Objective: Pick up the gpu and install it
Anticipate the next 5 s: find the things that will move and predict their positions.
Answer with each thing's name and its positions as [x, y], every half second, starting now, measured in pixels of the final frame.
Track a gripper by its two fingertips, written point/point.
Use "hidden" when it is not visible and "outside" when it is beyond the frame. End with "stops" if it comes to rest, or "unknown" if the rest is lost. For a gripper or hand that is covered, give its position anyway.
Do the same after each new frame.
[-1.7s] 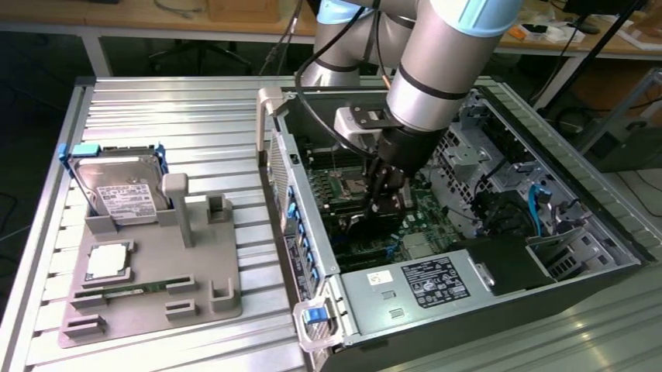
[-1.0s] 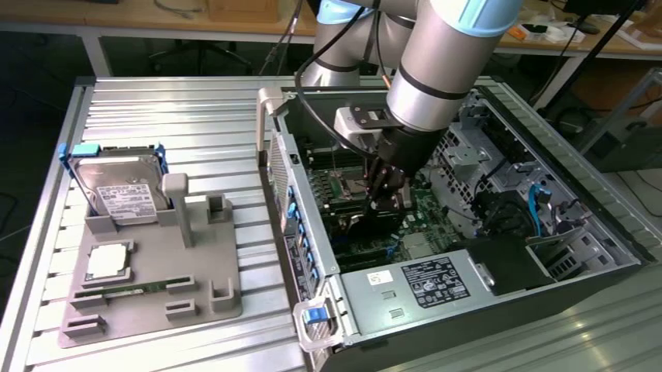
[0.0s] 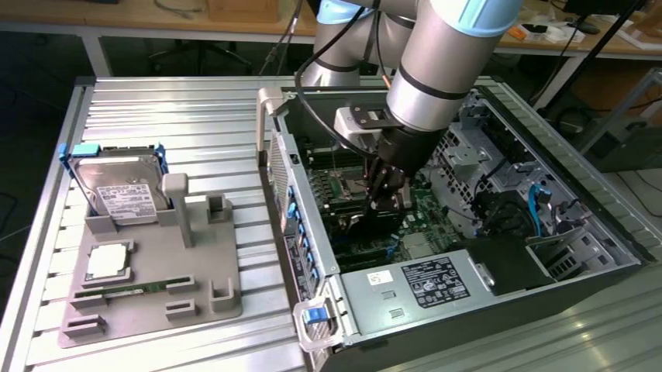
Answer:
black robot gripper: [384, 211]/[386, 207] [379, 210]/[381, 206] [374, 209]/[376, 205] [369, 208]/[371, 204] [360, 207]/[362, 203] [351, 207]/[353, 203] [344, 208]/[346, 204] [339, 209]/[341, 205] [339, 212]/[341, 208] stops

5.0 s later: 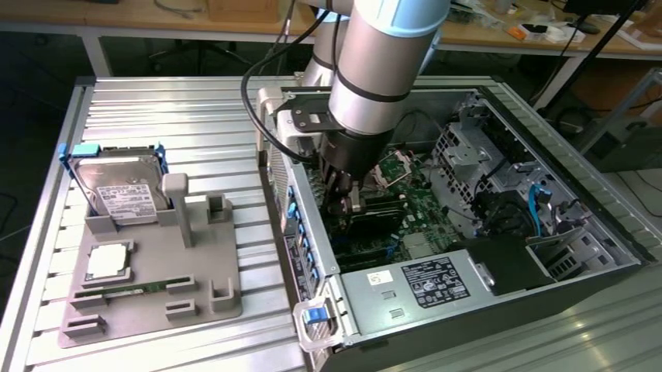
black robot gripper: [337, 215]/[339, 211] [338, 214]/[340, 210] [339, 210]/[341, 206] [339, 207]/[341, 203] [338, 206]/[340, 202] [338, 203]/[340, 199] [336, 202]/[338, 198] [333, 203]/[335, 198] [330, 203]/[332, 199] stops

